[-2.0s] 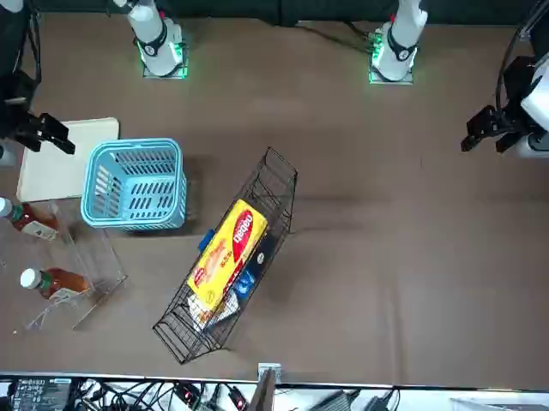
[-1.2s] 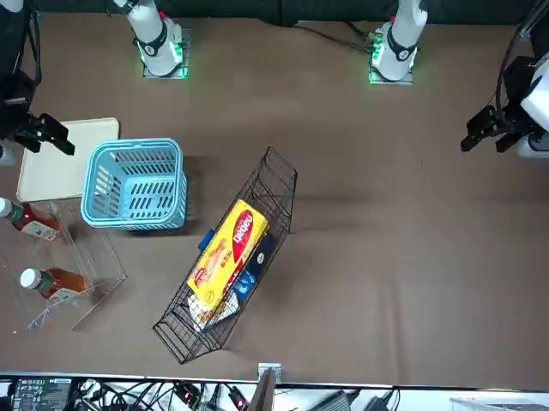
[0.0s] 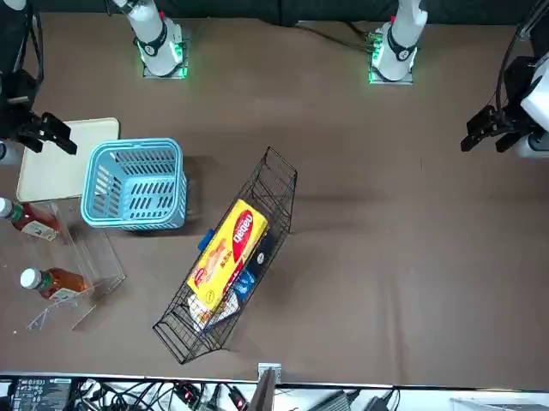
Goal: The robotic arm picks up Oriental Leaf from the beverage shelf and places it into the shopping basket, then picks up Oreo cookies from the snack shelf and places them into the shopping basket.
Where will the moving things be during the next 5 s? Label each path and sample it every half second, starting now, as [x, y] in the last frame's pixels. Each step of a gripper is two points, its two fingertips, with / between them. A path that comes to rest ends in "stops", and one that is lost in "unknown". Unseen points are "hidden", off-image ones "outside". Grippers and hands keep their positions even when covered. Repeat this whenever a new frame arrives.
left gripper: [75, 152]/[40, 151] [59, 149]/[23, 151] [38, 148]/[9, 153] [8, 152]/[0, 159] outside outside [10, 199]/[0, 214] [17, 202]/[0, 219] [25, 205]/[0, 223] [29, 207]/[1, 224] [31, 209]/[3, 224]

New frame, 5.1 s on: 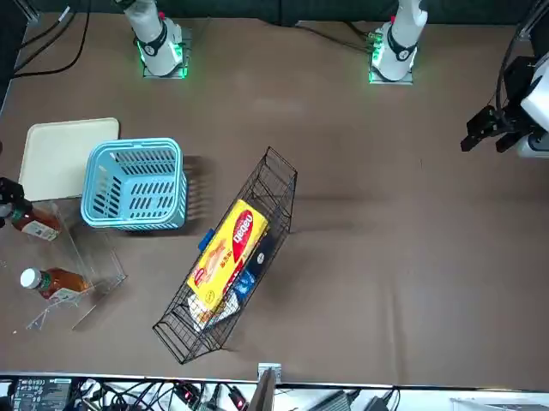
Oriental Leaf tea bottle: [29, 220] [29, 220] [25, 217] [15, 205] [10, 184] [38, 162] [75, 151] [94, 162] [109, 177] [121, 188] [128, 190]
left gripper: [31, 209]/[3, 224] [30, 212]/[8, 224] [25, 208]/[7, 220] [12, 199]/[0, 210] outside [33, 149]/[13, 159] [75, 139]/[52, 146] [95, 152]/[74, 157] [110, 168]/[90, 175] [124, 183]/[105, 190] [130, 186]/[112, 195]

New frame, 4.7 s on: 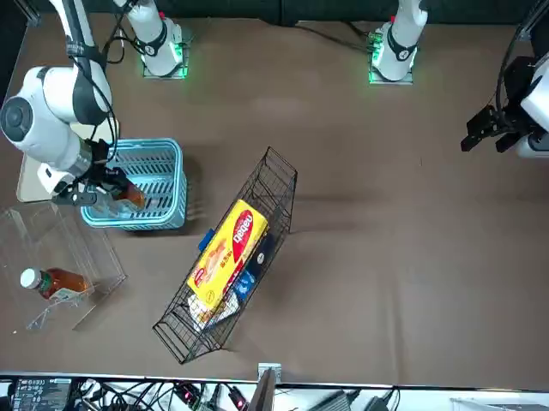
left gripper: [126, 185]/[107, 192] [132, 187]/[115, 196] [134, 185]/[104, 196] [128, 175]/[97, 184] [122, 164]/[91, 172] [117, 154]/[84, 160] [143, 158]/[114, 177] [156, 166]/[132, 194] [166, 172]/[146, 208] [170, 180]/[152, 215] [176, 190]/[158, 223]

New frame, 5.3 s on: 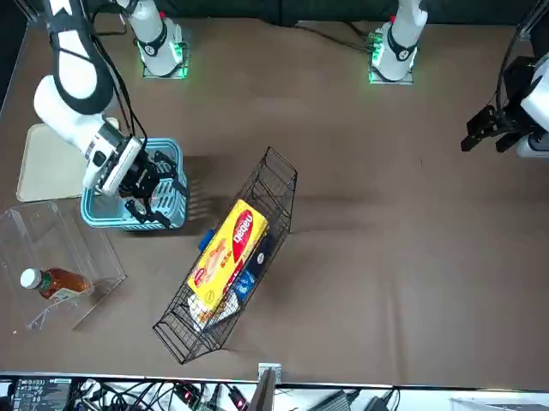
left gripper: [186, 193]/[169, 225] [187, 198]/[170, 228] [190, 206]/[177, 240] [200, 221]/[184, 254] [210, 226]/[192, 257] [214, 228]/[196, 259] [218, 229]/[201, 259] [219, 232]/[202, 262] [218, 235]/[199, 265] stops

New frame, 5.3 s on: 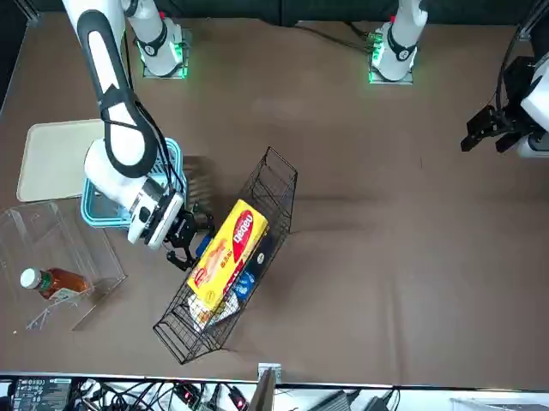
blue Oreo cookie box: [226, 266] [225, 267] [225, 268] [223, 270] [222, 269] [208, 245] [190, 224] [165, 208] [136, 191] [105, 172] [81, 153]
left gripper: [215, 239]/[198, 266] [214, 239]/[197, 267] [213, 240]/[196, 267] [210, 241]/[194, 267] [211, 237]/[193, 265] [196, 211]/[179, 241] [176, 189]/[160, 220] [147, 175]/[131, 205] [116, 158]/[100, 188] [82, 137]/[65, 169] [56, 117]/[39, 149]

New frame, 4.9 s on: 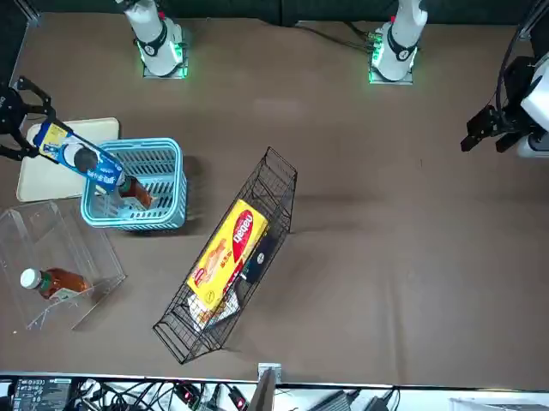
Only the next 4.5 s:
blue Oreo cookie box: [80, 156] [88, 136] [107, 124] [131, 128] [140, 142] [146, 161] [152, 174] [154, 182] [154, 188] [154, 189]
left gripper: [53, 120]/[37, 152] [71, 102]/[50, 129] [101, 97]/[74, 116] [134, 115]/[106, 125] [143, 133]/[117, 140] [150, 152]/[126, 159] [156, 167]/[132, 173] [159, 176]/[136, 182] [160, 184]/[138, 189] [162, 185]/[139, 190]

